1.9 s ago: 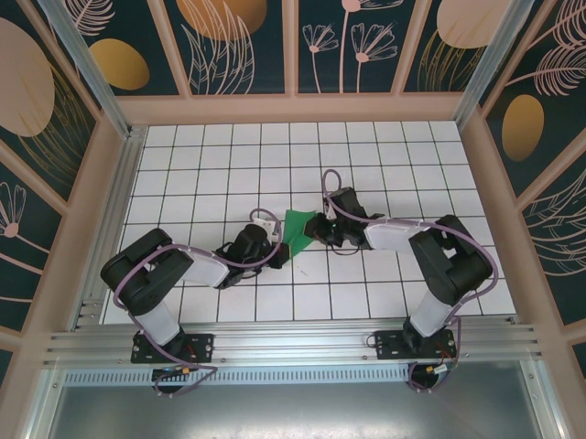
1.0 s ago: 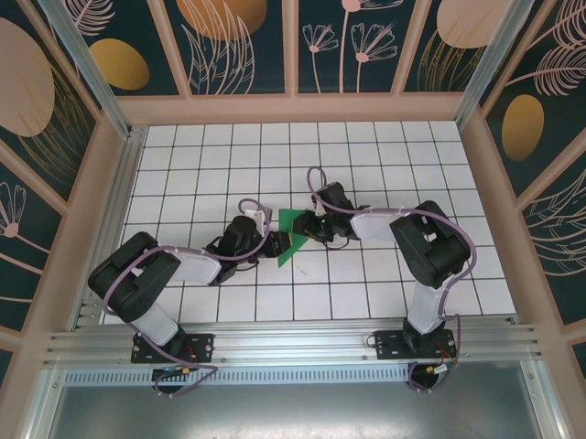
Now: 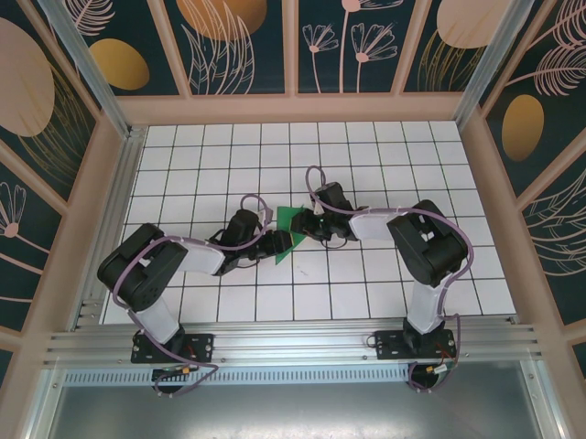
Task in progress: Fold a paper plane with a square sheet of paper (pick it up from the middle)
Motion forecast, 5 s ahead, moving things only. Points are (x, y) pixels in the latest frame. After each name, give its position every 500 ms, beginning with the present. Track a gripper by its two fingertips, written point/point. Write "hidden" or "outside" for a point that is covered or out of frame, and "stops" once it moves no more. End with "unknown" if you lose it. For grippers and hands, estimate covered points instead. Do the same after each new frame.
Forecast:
green folded paper: (289, 229) (290, 228) (291, 228) (291, 228) (292, 227) (293, 226) (294, 227) (298, 230) (302, 234) stops
robot's left gripper: (285, 244)/(293, 241) (282, 241)/(291, 240) (278, 249)/(287, 249) (281, 248)/(288, 248) (282, 248)/(289, 248) (285, 245)/(291, 245) (286, 244)/(287, 244) (294, 249)/(294, 249) (295, 250)/(296, 250) (292, 255)/(292, 255) (291, 254)/(292, 254)
robot's right gripper: (292, 228)/(301, 232) (293, 228)/(301, 231) (294, 228)/(302, 231) (294, 228)/(302, 231) (297, 229)/(302, 231) (299, 229)/(302, 231) (298, 229)/(303, 231) (305, 238)/(311, 241) (308, 230)/(314, 233) (303, 229)/(310, 232) (298, 230)/(309, 233)

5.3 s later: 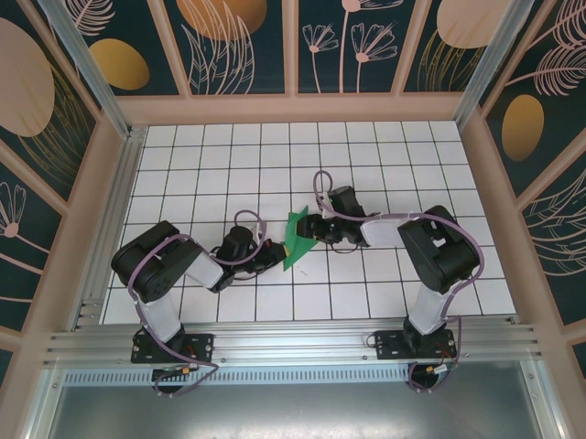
robot's left gripper: (288, 253)/(288, 253) (291, 253)/(292, 253) (295, 254)/(295, 253) (296, 253)/(296, 253) (296, 253)/(297, 253) (295, 253)/(298, 251) (288, 246)/(293, 242) (281, 244)/(284, 242) (279, 242)/(282, 240) (281, 246)/(284, 244) (287, 250)/(290, 246)

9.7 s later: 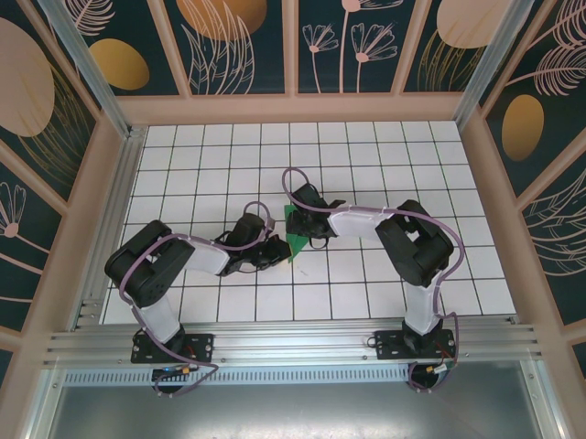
robot's left gripper: (291, 255)/(292, 254) (291, 255)/(292, 255) (281, 239)/(283, 237) (278, 245)/(280, 244) (288, 248)/(290, 247) (292, 251)/(293, 251) stops
robot's right gripper: (296, 228)/(310, 231) (295, 228)/(310, 230) (295, 228)/(310, 231) (294, 229)/(310, 231) (294, 229)/(310, 231) (294, 229)/(311, 231) (294, 229)/(310, 231) (291, 226)/(309, 228) (296, 208)/(315, 212) (298, 229)/(304, 230) (294, 230)/(298, 231)

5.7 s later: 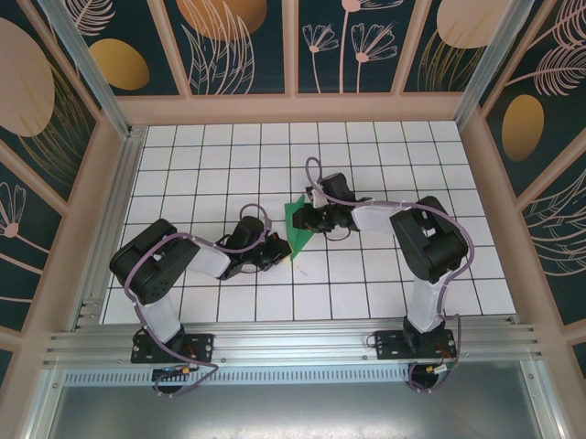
robot's right gripper: (292, 224)/(297, 225) (290, 224)/(295, 225) (291, 226)/(296, 227) (291, 227)/(296, 228) (293, 226)/(297, 228) (293, 227)/(297, 228) (293, 225)/(297, 226) (294, 221)/(297, 222) (297, 212)/(300, 214) (310, 192)/(314, 193) (297, 219)/(301, 221)

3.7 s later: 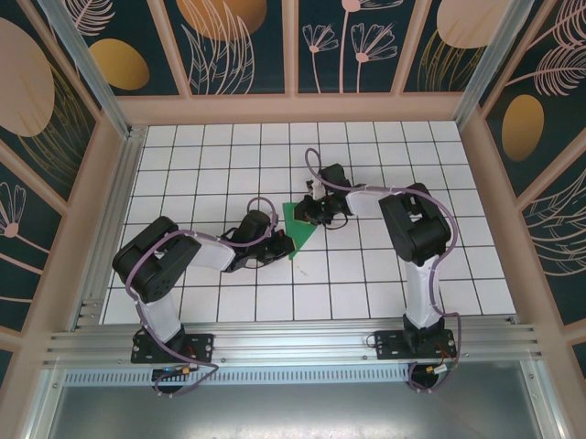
green folded paper: (299, 226) (298, 229) (298, 232) (297, 235) (295, 237) stops
robot's left gripper: (293, 250)/(293, 249) (293, 250)/(293, 250) (290, 253)/(291, 253) (296, 242)/(297, 241) (292, 246)/(292, 246) (286, 257)/(286, 257) (278, 273)/(278, 273) (287, 255)/(288, 255) stops
robot's right gripper: (295, 218)/(298, 219) (303, 200)/(307, 201) (309, 197)/(312, 199) (293, 226)/(297, 227) (292, 227)/(295, 228) (292, 229)/(295, 230) (292, 230)/(295, 231) (292, 230)/(294, 231) (290, 229)/(294, 230) (293, 225)/(294, 226) (294, 233)/(295, 233)

